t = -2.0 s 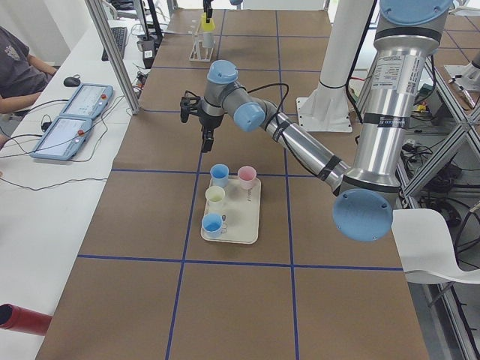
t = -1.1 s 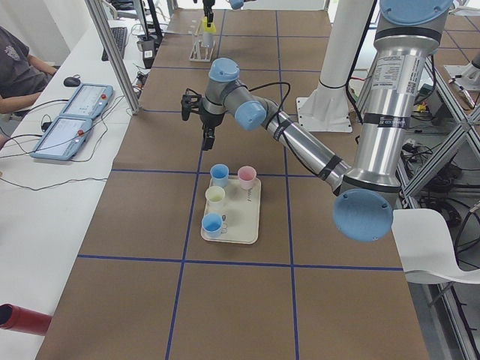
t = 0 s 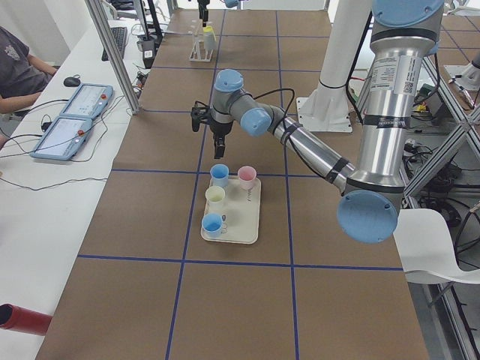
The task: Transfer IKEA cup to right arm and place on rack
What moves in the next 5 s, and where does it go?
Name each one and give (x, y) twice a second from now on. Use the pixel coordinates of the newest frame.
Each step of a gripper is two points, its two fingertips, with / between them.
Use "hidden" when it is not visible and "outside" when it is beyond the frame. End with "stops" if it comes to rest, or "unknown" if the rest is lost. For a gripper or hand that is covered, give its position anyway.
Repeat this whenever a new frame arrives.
pink cup: (247, 177) (247, 177) (247, 177) (247, 177) (247, 177) (250, 171) (246, 144) (240, 111) (239, 91) (239, 70) (239, 52)
robot's left gripper: (218, 159)/(217, 141) (237, 173)/(235, 157) (240, 180)/(238, 167) (244, 183)/(243, 172) (248, 183)/(247, 176) (250, 180)/(250, 180) (251, 151)/(251, 151) (242, 111)/(242, 110) (247, 83)/(247, 82) (247, 71)/(247, 70) (246, 61)/(246, 60)
robot's right gripper: (204, 27)/(201, 20) (202, 26)/(200, 19) (203, 26)/(200, 19) (203, 26)/(201, 20) (204, 26)/(201, 20) (204, 26)/(201, 20) (204, 29)/(202, 23) (205, 35)/(206, 33) (216, 35)/(217, 41) (234, 33)/(233, 47) (252, 32)/(251, 51)

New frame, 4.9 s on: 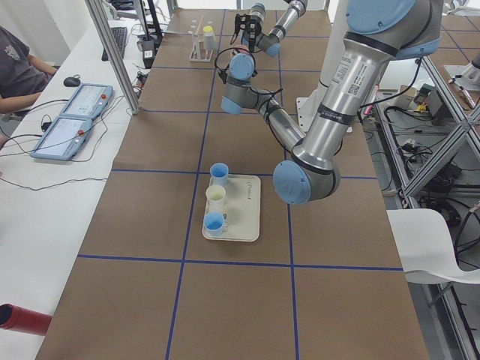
pink cup: (239, 54) (240, 43) (240, 41) (241, 40) (241, 38) (241, 38) (243, 38) (245, 38) (237, 44) (229, 50) (223, 41)
robot's left gripper: (246, 63)/(245, 62) (247, 50)/(246, 49) (247, 43)/(247, 43) (248, 43)/(247, 42) (249, 43)/(249, 43) (250, 43)/(249, 43) (250, 44)/(250, 44) (252, 45)/(250, 44) (257, 50)/(239, 40) (246, 76)/(232, 59) (235, 96)/(223, 78)
robot's right gripper: (250, 32)/(248, 50) (252, 31)/(250, 51) (248, 27)/(246, 49) (246, 26)/(244, 48) (244, 25)/(242, 47) (242, 26)/(241, 47) (241, 27)/(240, 46) (240, 27)/(239, 44) (238, 26)/(237, 42) (228, 38)/(226, 50) (222, 45)/(219, 49)

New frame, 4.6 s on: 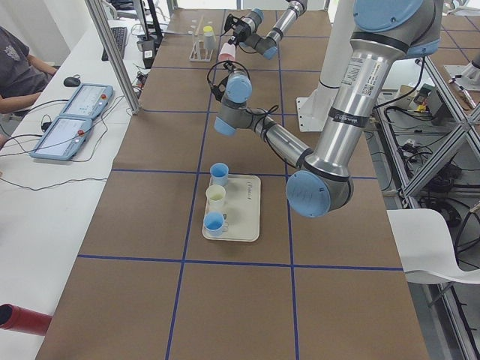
pink cup: (227, 52) (222, 37) (216, 22) (213, 16) (212, 12) (211, 13) (211, 18) (210, 23) stops
robot's left gripper: (244, 82)/(231, 65) (231, 100)/(221, 82) (222, 114)/(212, 95) (217, 122)/(209, 104) (216, 125)/(207, 107) (214, 128)/(206, 110) (214, 126)/(206, 108) (212, 130)/(205, 112) (213, 161)/(210, 143) (217, 205)/(219, 185) (213, 231)/(217, 210)
robot's right gripper: (227, 43)/(224, 53) (220, 42)/(217, 45) (216, 21)/(214, 19) (211, 3)/outside (211, 6)/(210, 2) (207, 10)/(207, 6) (208, 15)/(207, 11) (208, 18)/(207, 13) (206, 19)/(205, 13) (200, 23)/(200, 17) (199, 26)/(199, 20)

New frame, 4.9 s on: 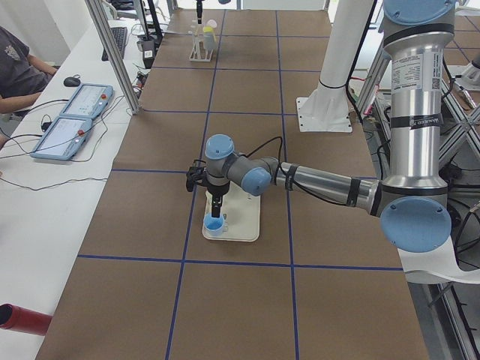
blue cup: (214, 223) (214, 223) (214, 223) (212, 223) (204, 218) (198, 186) (194, 129) (204, 96) (216, 68) (228, 40) (238, 35)
robot's left gripper: (214, 226)/(217, 206) (210, 242)/(213, 221) (210, 247)/(212, 226) (212, 236)/(212, 230) (205, 226)/(205, 225) (196, 198)/(196, 197) (196, 135)/(196, 134) (205, 99)/(205, 99) (215, 68)/(215, 68) (234, 49)/(234, 48) (244, 44)/(244, 44)
robot's right gripper: (199, 25)/(199, 20) (199, 27)/(200, 21) (200, 27)/(200, 21) (200, 28)/(201, 22) (202, 32)/(202, 27) (201, 39)/(202, 34) (205, 46)/(208, 47) (223, 40)/(225, 51) (242, 30)/(243, 47) (248, 20)/(249, 40) (253, 15)/(253, 37)

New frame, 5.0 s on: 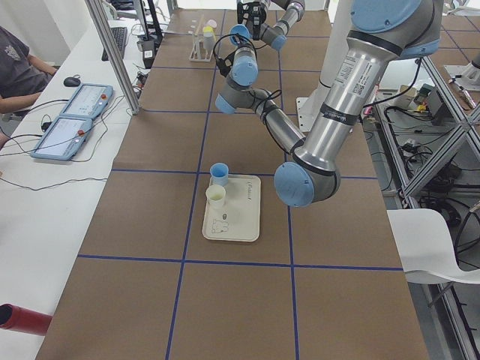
blue cup: (239, 34) (242, 33) (246, 31) (249, 29) (249, 28) (250, 27) (245, 27) (232, 26) (219, 25) (207, 22) (196, 16)
robot's left gripper: (244, 44)/(244, 43) (249, 41)/(248, 41) (253, 38)/(253, 38) (256, 37)/(256, 37) (257, 36)/(256, 36) (257, 37)/(256, 36) (261, 37)/(254, 29) (240, 63)/(227, 43) (210, 97)/(203, 74) (193, 121)/(190, 98) (183, 144)/(183, 122)
robot's right gripper: (253, 14)/(253, 37) (253, 14)/(253, 36) (252, 13)/(252, 35) (251, 13)/(251, 35) (252, 13)/(252, 35) (252, 16)/(252, 33) (251, 16)/(251, 32) (242, 16)/(241, 31) (230, 24)/(227, 33) (206, 12)/(203, 16) (192, 3)/(190, 1)

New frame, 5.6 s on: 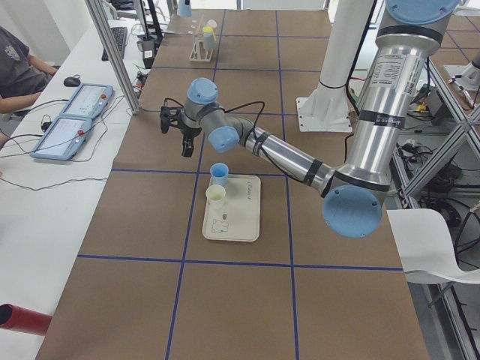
blue cup: (184, 8) (182, 17) (181, 24) (184, 25) (187, 27) (189, 31) (191, 37) stops
robot's left gripper: (185, 157)/(184, 136) (189, 159)/(189, 138) (191, 159)/(190, 138) (191, 158)/(191, 137) (192, 157)/(191, 136) (192, 159)/(192, 138) (202, 175)/(202, 155) (213, 194)/(213, 175) (215, 205)/(214, 186) (215, 211)/(214, 194) (216, 205)/(215, 199)
robot's right gripper: (185, 7)/(183, 3) (180, 16)/(178, 11) (183, 22)/(180, 17) (186, 24)/(183, 19) (189, 26)/(186, 21) (191, 29)/(188, 25) (192, 30)/(187, 24) (192, 27)/(187, 22) stops

